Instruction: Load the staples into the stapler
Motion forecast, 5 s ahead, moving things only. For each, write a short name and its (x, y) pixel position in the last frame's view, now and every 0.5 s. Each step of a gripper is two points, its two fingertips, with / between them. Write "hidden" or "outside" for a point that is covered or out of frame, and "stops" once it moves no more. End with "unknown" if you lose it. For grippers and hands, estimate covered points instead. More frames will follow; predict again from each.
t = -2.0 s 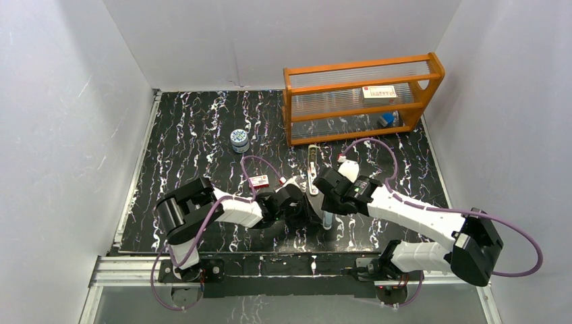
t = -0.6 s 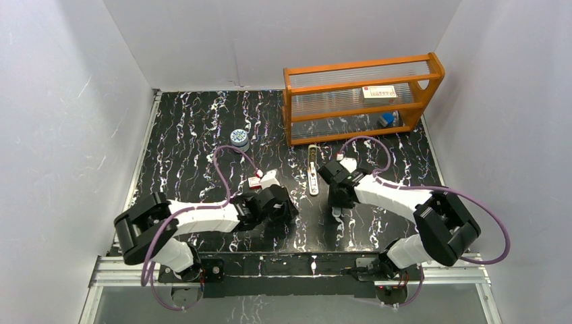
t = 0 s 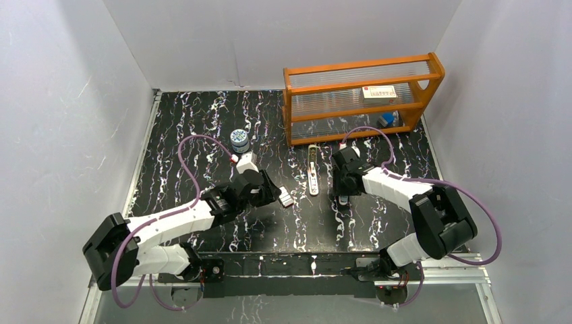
long beige and white stapler: (313, 170) (313, 170) (313, 170) (313, 170) (313, 170) (313, 186) (313, 199) (314, 204) (314, 205) (315, 207) (316, 210)
robot's left gripper: (273, 193)/(280, 190) (268, 197)/(281, 193) (269, 196)/(282, 192) (272, 198)/(285, 194) (273, 199)/(286, 195) (284, 206)/(297, 202) (302, 218)/(307, 217) (307, 223)/(312, 221) (309, 226)/(312, 225) stops
robot's right gripper: (337, 193)/(348, 193) (326, 171)/(342, 171) (306, 149)/(324, 148) (304, 149)/(318, 148) (309, 152)/(317, 151) (309, 161)/(317, 161) (311, 179)/(319, 179) (311, 180)/(319, 180) (310, 181)/(318, 181) (312, 183)/(320, 183) (311, 193)/(319, 192)

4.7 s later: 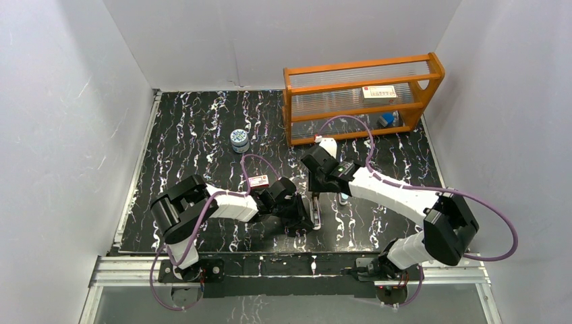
long beige and white stapler: (316, 209) (316, 211) (316, 213) (316, 213) (316, 213) (316, 213) (317, 213) (327, 214) (328, 214) (328, 212) (326, 205)
robot's left gripper: (312, 226)/(314, 226) (312, 227)/(314, 226) (312, 226)/(314, 225) (311, 226)/(314, 225) (311, 226)/(314, 225) (311, 226)/(314, 225) (310, 226)/(313, 225) (309, 224)/(312, 223) (303, 222)/(307, 220) (281, 211)/(290, 210) (257, 207)/(273, 205)
robot's right gripper: (312, 186)/(320, 186) (311, 201)/(320, 201) (313, 217)/(321, 217) (311, 220)/(323, 221) (314, 220)/(321, 221) (315, 222)/(322, 224) (313, 222)/(319, 224) (323, 219)/(340, 221) (321, 214)/(340, 216) (323, 212)/(331, 212) (319, 196)/(328, 195)

